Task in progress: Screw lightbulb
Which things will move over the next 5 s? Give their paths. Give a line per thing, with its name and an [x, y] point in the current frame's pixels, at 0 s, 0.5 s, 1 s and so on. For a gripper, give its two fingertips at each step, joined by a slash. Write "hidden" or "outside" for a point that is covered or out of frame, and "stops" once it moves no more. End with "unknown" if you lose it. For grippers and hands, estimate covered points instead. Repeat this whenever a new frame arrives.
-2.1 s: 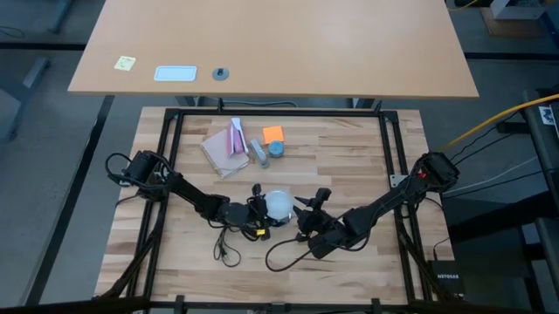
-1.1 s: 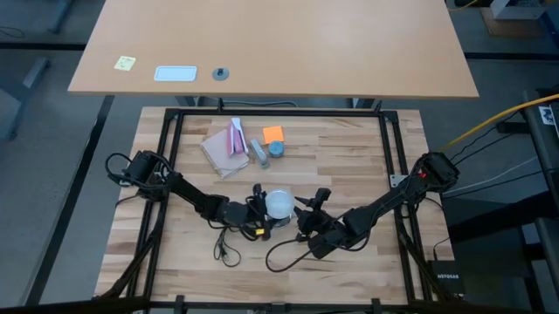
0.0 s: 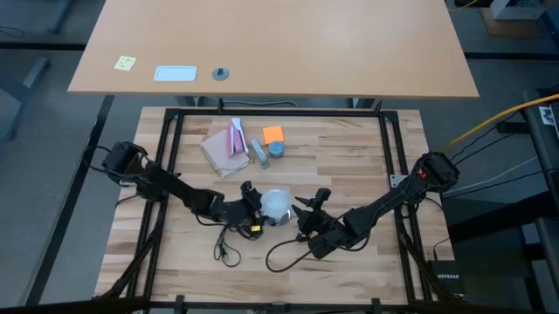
robot's left gripper: [272, 199]/[276, 213] [265, 210]/[268, 224] [244, 199]/[250, 212] [234, 184]/[240, 187] [243, 191]/[249, 199] [258, 203]/[259, 215] [275, 208]/[276, 221] [273, 211]/[275, 224] [273, 206]/[276, 218] [279, 202]/[282, 216] [280, 202]/[283, 216]
robot's right gripper: [293, 204]/[296, 197] [292, 204]/[296, 197] [293, 204]/[296, 197] [291, 213]/[294, 205] [292, 220]/[294, 212] stops

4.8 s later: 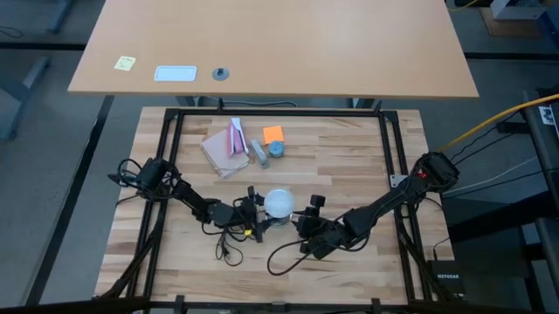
robot's right gripper: [292, 220]/[294, 212] [292, 220]/[294, 212] [292, 219]/[294, 211] [292, 219]/[294, 211] [288, 229]/[289, 221] [287, 227]/[290, 220] [286, 206]/[289, 199] [288, 212]/[291, 205] [290, 216]/[292, 209] stops

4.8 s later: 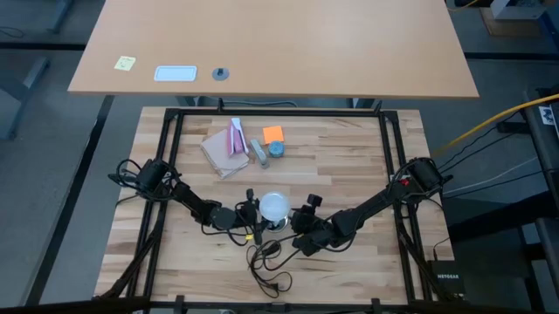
robot's left gripper: [278, 207]/[280, 216] [286, 211]/[288, 220] stops
robot's right gripper: [290, 216]/[292, 209] [290, 216]/[292, 209] [290, 216]/[292, 209] [291, 227]/[293, 220] [291, 226]/[293, 219] [291, 226]/[293, 219] [291, 226]/[293, 219] [291, 226]/[293, 219] [291, 226]/[293, 219] [291, 226]/[293, 219] [293, 231]/[294, 223]

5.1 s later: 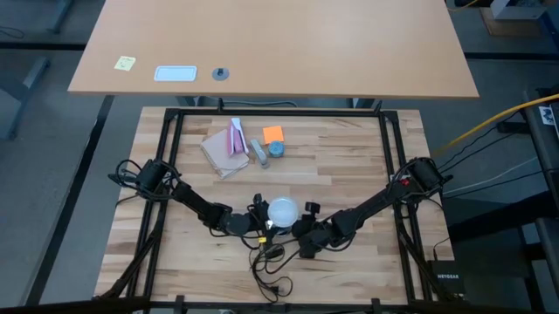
robot's right gripper: [295, 232]/[296, 224] [303, 230]/[304, 223] [321, 212]/[322, 204] [325, 204]/[326, 195] [330, 205]/[334, 198] [314, 215]/[318, 208] [301, 223]/[304, 215] [301, 224]/[304, 217] [299, 227]/[302, 219] [289, 238]/[290, 230] [291, 234]/[293, 227]

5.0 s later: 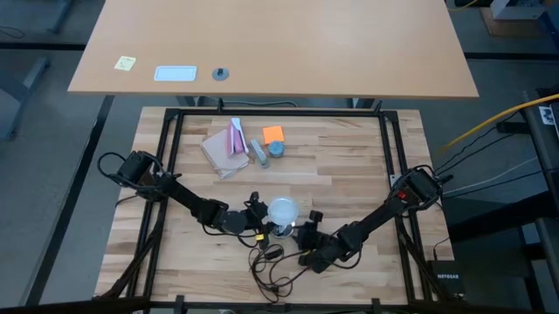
robot's right gripper: [291, 234]/[293, 227] [290, 218]/[292, 211] [292, 216]/[294, 210] [291, 232]/[293, 224] [293, 232]/[295, 224] [290, 217]/[293, 210] [293, 212]/[296, 205] [289, 228]/[292, 221] [287, 247]/[289, 239] stops

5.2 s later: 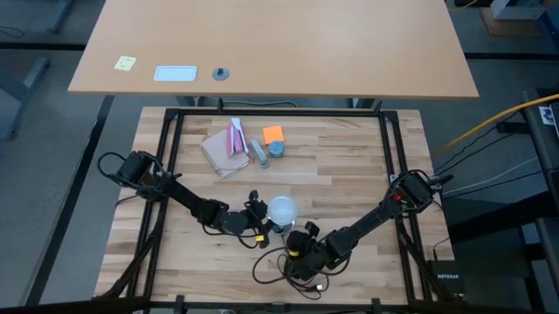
robot's right gripper: [286, 250]/[289, 243] [290, 249]/[294, 242] [299, 237]/[303, 230] [303, 213]/[307, 207] [300, 209]/[303, 202] [292, 236]/[295, 228] [294, 227]/[296, 220] [294, 212]/[297, 206] [296, 225]/[298, 218] [285, 237]/[287, 229] [285, 236]/[288, 229]

